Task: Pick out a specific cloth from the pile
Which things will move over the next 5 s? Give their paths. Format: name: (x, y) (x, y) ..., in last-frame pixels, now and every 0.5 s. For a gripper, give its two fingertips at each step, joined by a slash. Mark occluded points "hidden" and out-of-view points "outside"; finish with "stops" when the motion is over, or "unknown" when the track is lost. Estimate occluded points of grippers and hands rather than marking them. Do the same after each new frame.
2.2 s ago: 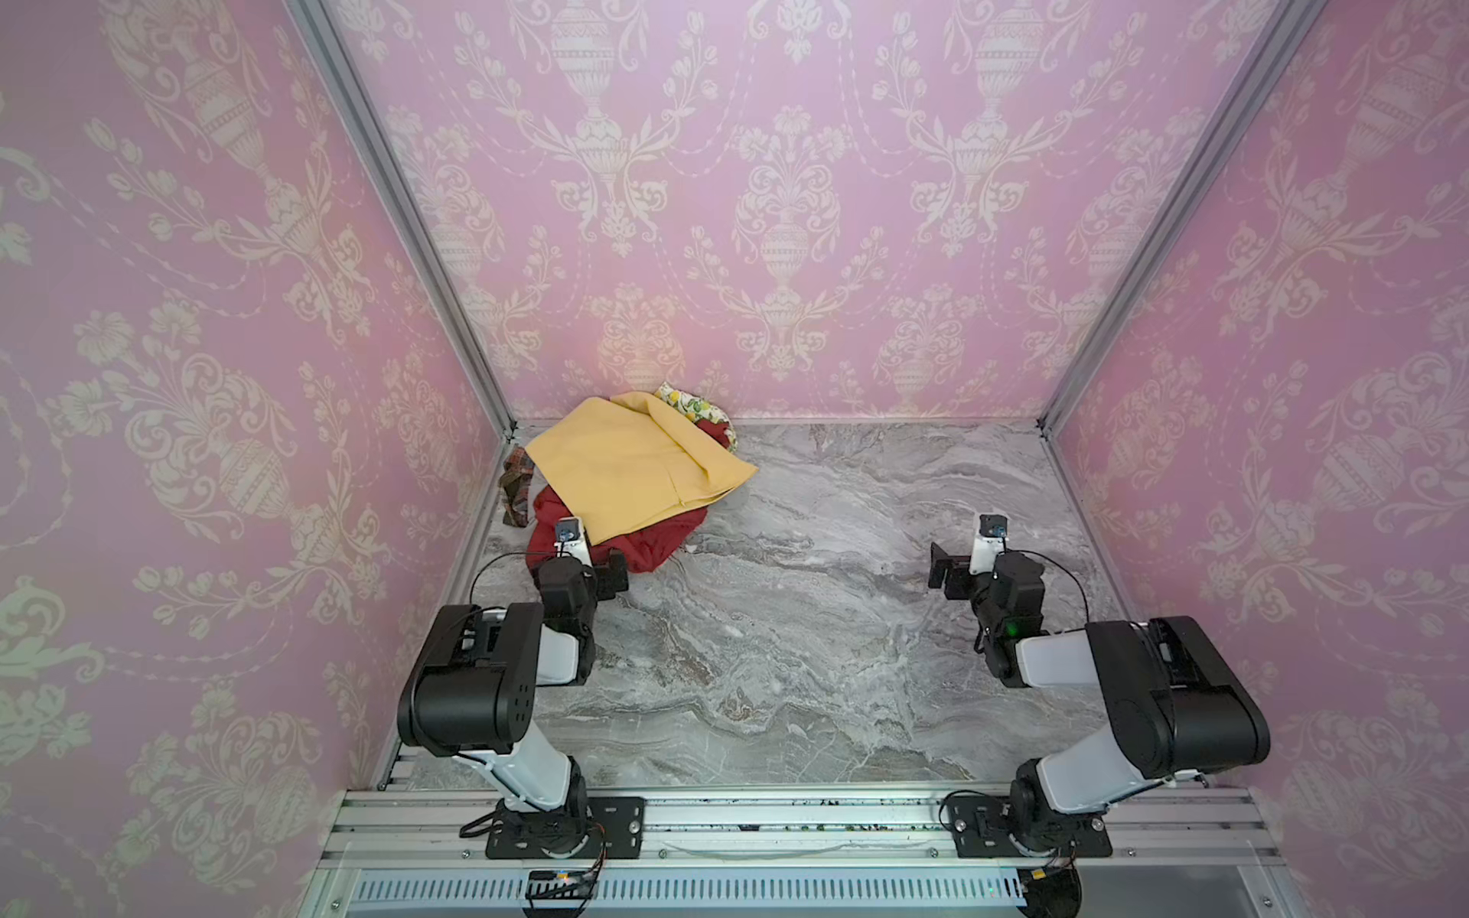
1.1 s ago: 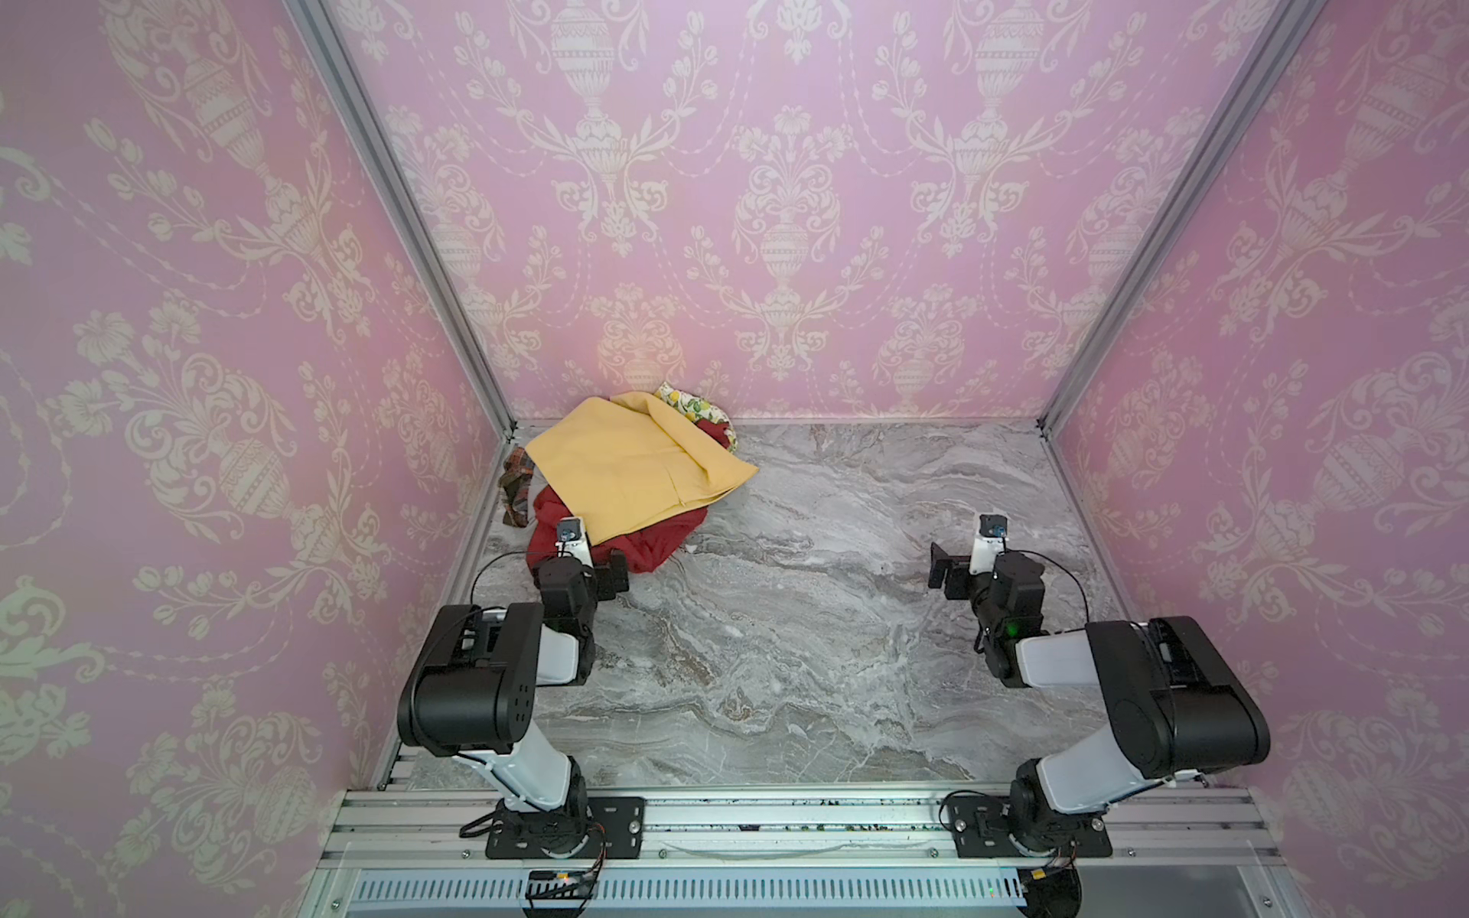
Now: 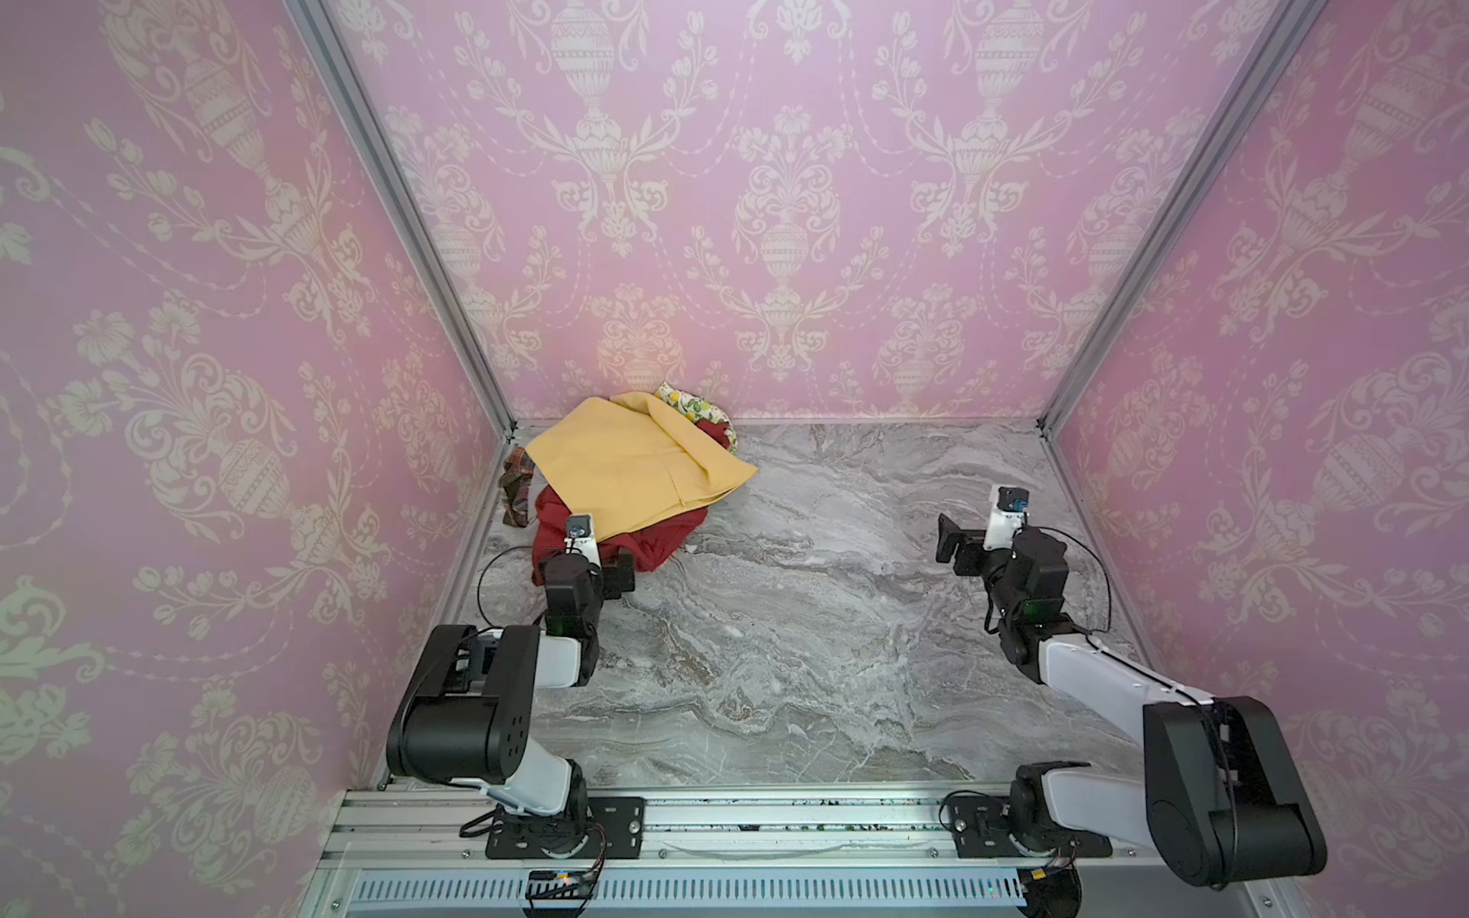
robot's left gripper: (567, 550)/(624, 547) (561, 529)/(623, 523) (575, 524)/(633, 512) (608, 518)/(661, 505) (612, 516)/(664, 502) (612, 515)/(664, 500) stops
robot's right gripper: (940, 517)/(998, 519) (857, 480)/(901, 485) (760, 517)/(796, 508) (738, 527)/(761, 500) (728, 520)/(745, 497) (725, 513)/(740, 492) (729, 512)/(742, 490) (728, 513)/(735, 498) (728, 506)/(728, 505) (727, 437)/(728, 436) (744, 345)/(746, 345)

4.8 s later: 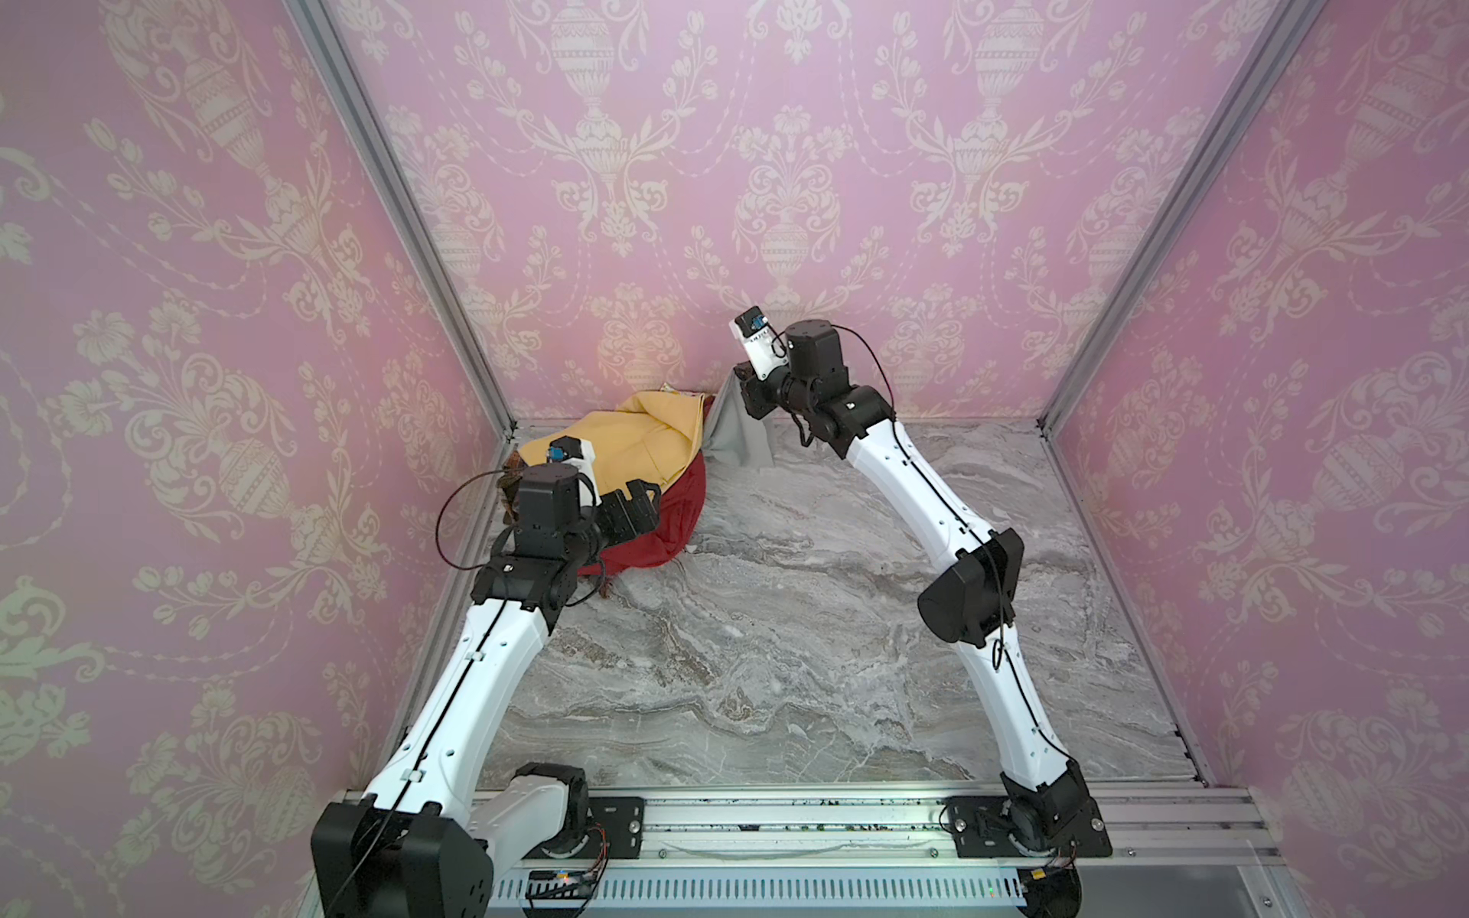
grey cloth: (732, 429) (746, 374) (783, 386) (771, 386) (763, 395) (706, 341) (714, 340) (721, 349) (721, 356) (707, 390) (700, 395)
plain yellow cloth: (624, 452) (630, 460) (672, 478) (667, 481) (663, 483) (622, 491) (608, 497) stops
red cloth: (638, 519) (651, 522) (675, 537) (667, 539) (672, 530) (651, 520) (643, 528) stops
lemon print cloth: hidden (732, 443) (787, 479) (797, 487) (783, 463) (717, 431) (687, 447) (684, 452) (682, 452) (684, 452) (638, 441)
plaid cloth: (519, 484) (526, 482) hidden (590, 464) (594, 467) (648, 492) (680, 508) (684, 509) (684, 509) (684, 509) (718, 507)
robot's left gripper: (609, 509)/(659, 491) (610, 499)/(658, 480) (660, 455)/(707, 454) (744, 437)/(782, 454) (762, 401)/(764, 401) (686, 255)/(689, 255) (714, 243)/(716, 243) (715, 249)/(717, 249) (715, 260)/(718, 261) (668, 292)/(671, 292) (609, 344)/(611, 343)
robot's right gripper: (737, 369)/(739, 368) (782, 271)/(784, 271) (797, 292)/(799, 292) (777, 287)/(778, 287) (790, 344)/(792, 344) (774, 413)/(804, 403) (727, 423)/(754, 407) (723, 489)/(748, 473) (699, 470)/(716, 460) (714, 453)/(717, 452) (709, 333)/(712, 332)

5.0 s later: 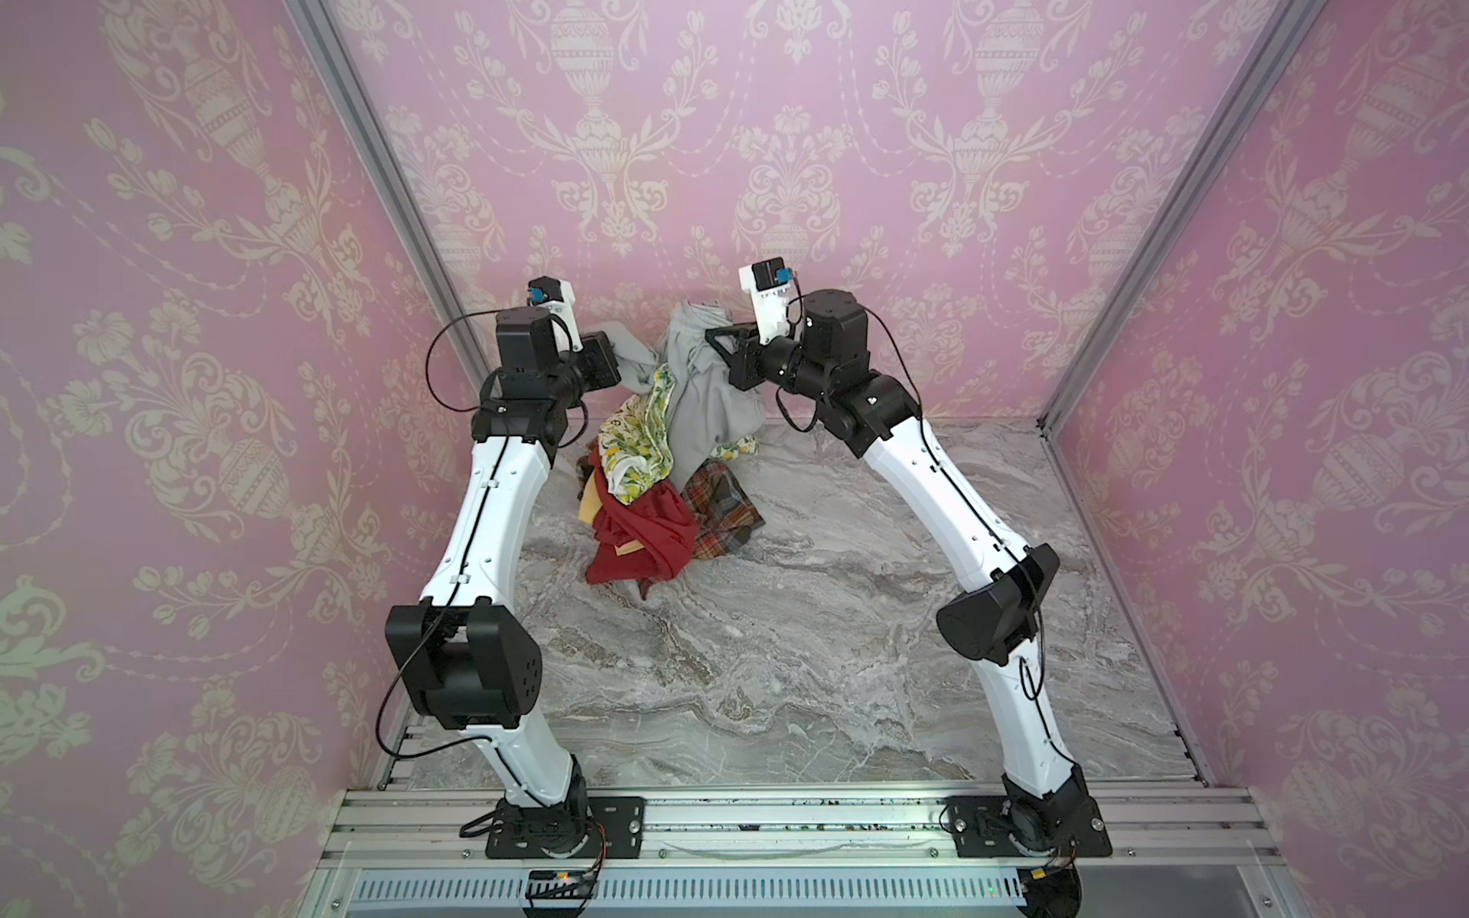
grey cloth: (700, 395) (700, 383) (723, 381) (737, 386) (748, 376) (765, 374) (732, 367) (723, 367) (734, 374) (718, 367) (730, 361)
red cloth: (640, 528) (647, 537) (679, 544) (682, 544) stops
lemon print cloth: (638, 441) (622, 464) (638, 475) (650, 459) (644, 455) (641, 460) (644, 483) stops
plaid cloth: (718, 507) (728, 507) (760, 493) stops
robot's left gripper: (609, 344)/(611, 343) (619, 332)/(622, 332) (680, 370)/(690, 372) (742, 412)/(761, 426) (750, 392)/(780, 409) (751, 382)/(754, 383) (704, 289)/(707, 290) (729, 266)/(732, 267) (748, 280)/(750, 280) (757, 295)/(760, 295) (716, 296)/(719, 296)
robot's right gripper: (709, 333)/(712, 332) (719, 317)/(723, 316) (733, 302)/(737, 300) (738, 306)/(742, 305) (745, 313)/(749, 312) (781, 339)/(785, 338) (770, 390)/(777, 387) (728, 428)/(758, 409) (715, 440)/(753, 417) (682, 396)/(714, 381) (711, 379)/(713, 378)

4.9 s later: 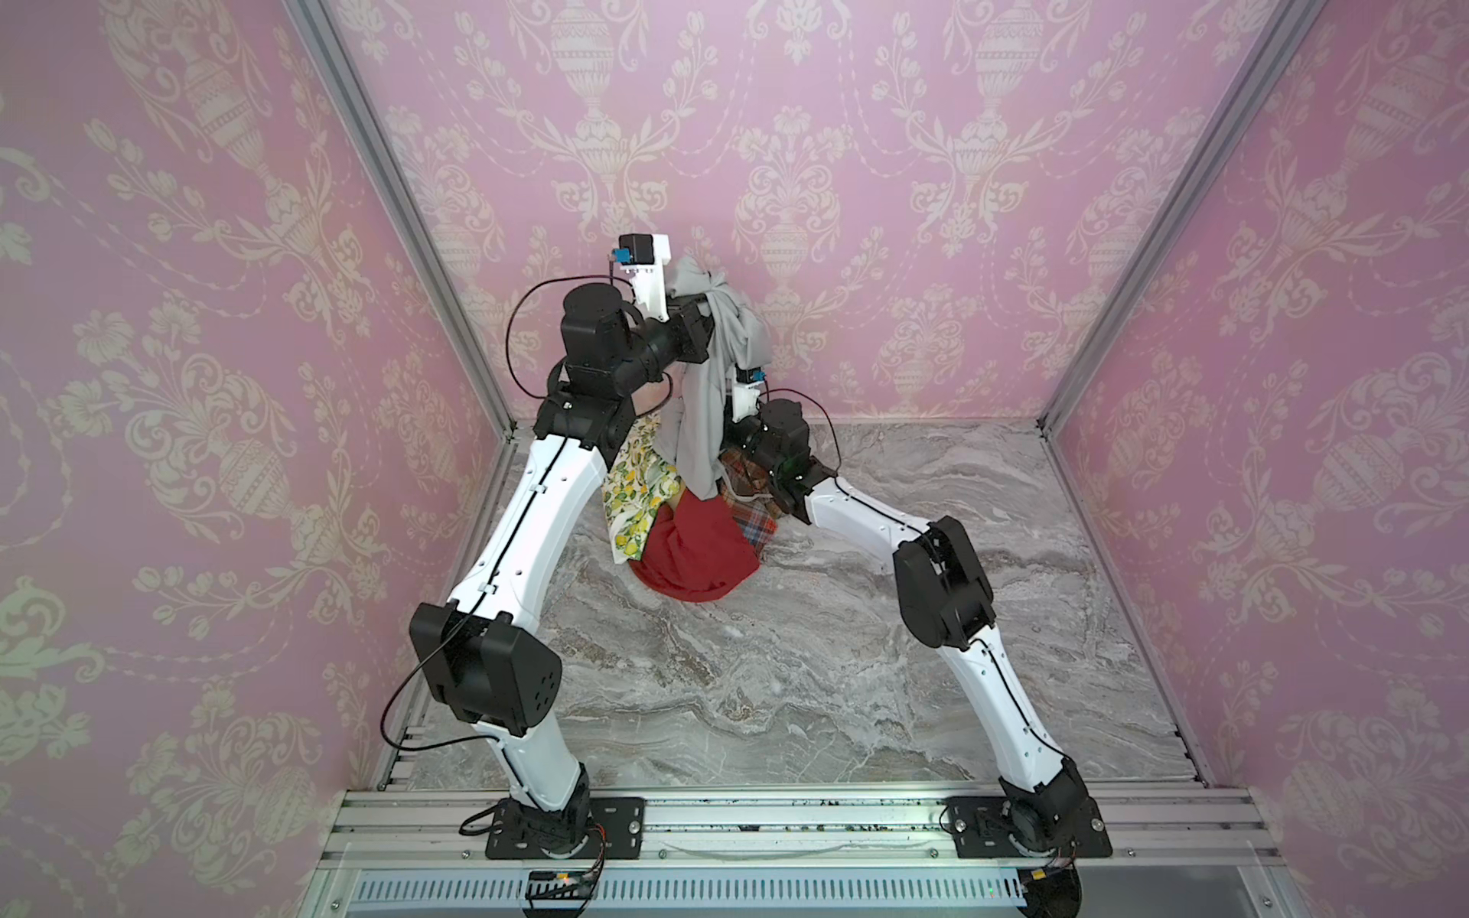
grey cloth: (714, 372) (794, 319) (933, 387) (992, 513) (992, 549) (992, 560) (994, 549) (985, 550) (976, 552) stops
lemon print cloth: (640, 489) (656, 468) stops
robot's left gripper: (721, 296)/(724, 296) (754, 290)/(757, 290) (905, 361)/(908, 361) (977, 462)/(979, 463) (970, 492)/(972, 493) (961, 503)/(994, 515) (937, 501)/(965, 512) (904, 484)/(929, 495) (883, 472)/(914, 491) (849, 496)/(882, 510) (817, 488)/(857, 500)
robot's right gripper: (698, 393)/(701, 392) (798, 291)/(801, 291) (956, 331)/(960, 331) (1037, 466)/(1041, 467) (1038, 498)/(1042, 500) (1049, 499)/(1053, 501) (1045, 476)/(1049, 478) (1007, 487)/(1010, 488) (968, 496)/(996, 504) (961, 467)/(1010, 479) (936, 523)/(991, 538)

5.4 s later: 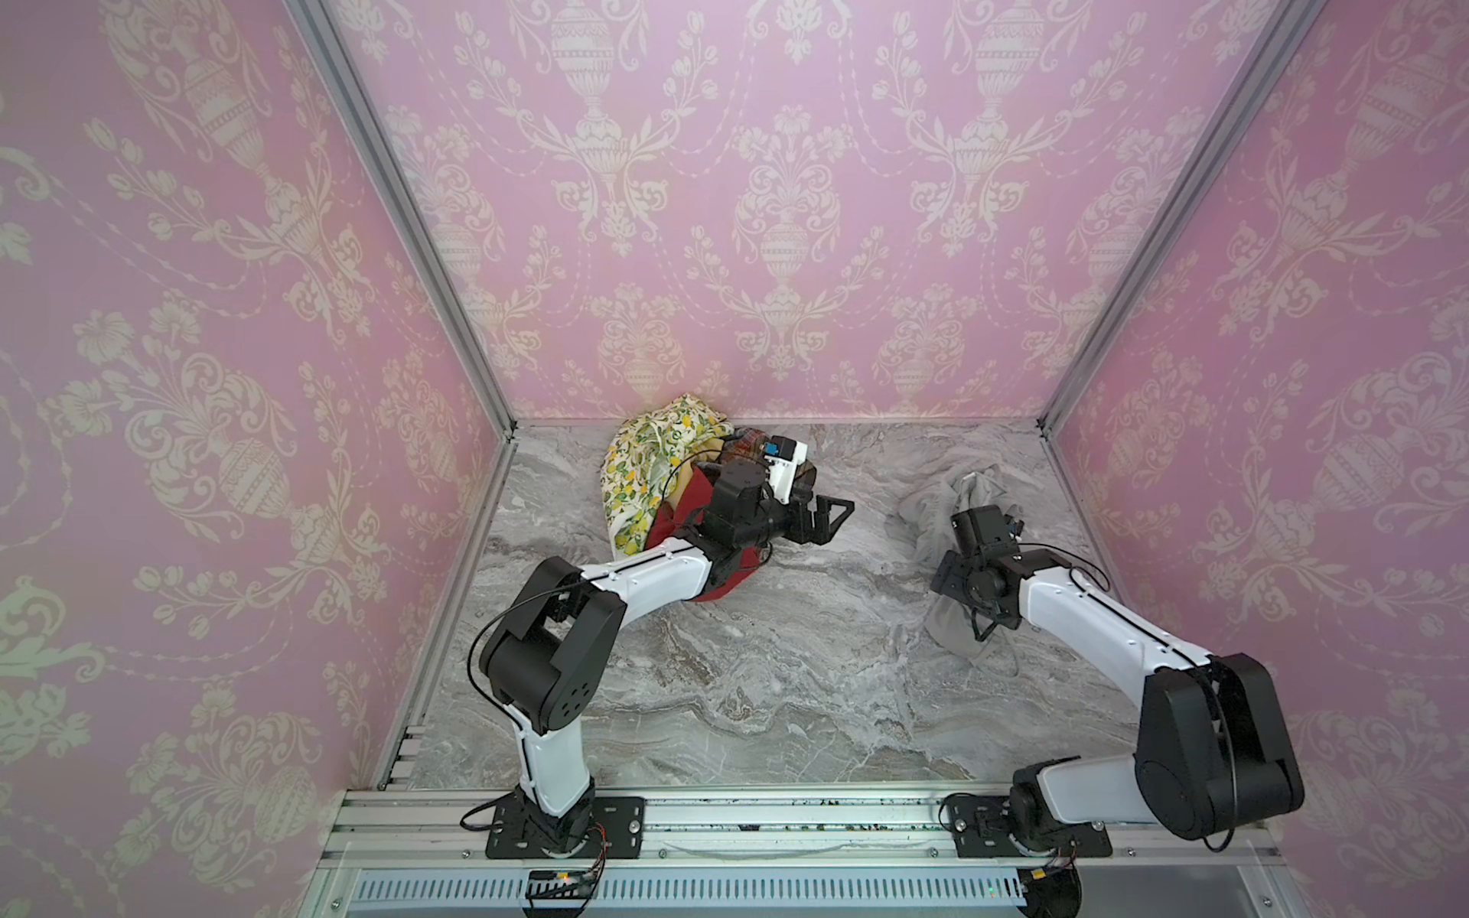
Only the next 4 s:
grey cloth: (969, 553) (969, 551) (969, 530) (962, 535) (975, 505) (979, 490) stops
robot's left gripper: (812, 496)/(852, 507) (812, 496)/(852, 507) (812, 496)/(852, 507) (810, 501)/(850, 511) (800, 493)/(843, 504) (735, 467)/(787, 472) (599, 454)/(661, 449) (535, 544)/(594, 530) (567, 572)/(621, 566)
robot's right gripper: (948, 581)/(998, 604) (976, 597)/(978, 598) (979, 466)/(982, 467) (932, 501)/(975, 514) (941, 488)/(981, 502) (946, 452)/(992, 468) (964, 461)/(1019, 476) (937, 542)/(993, 548) (933, 558)/(987, 560)

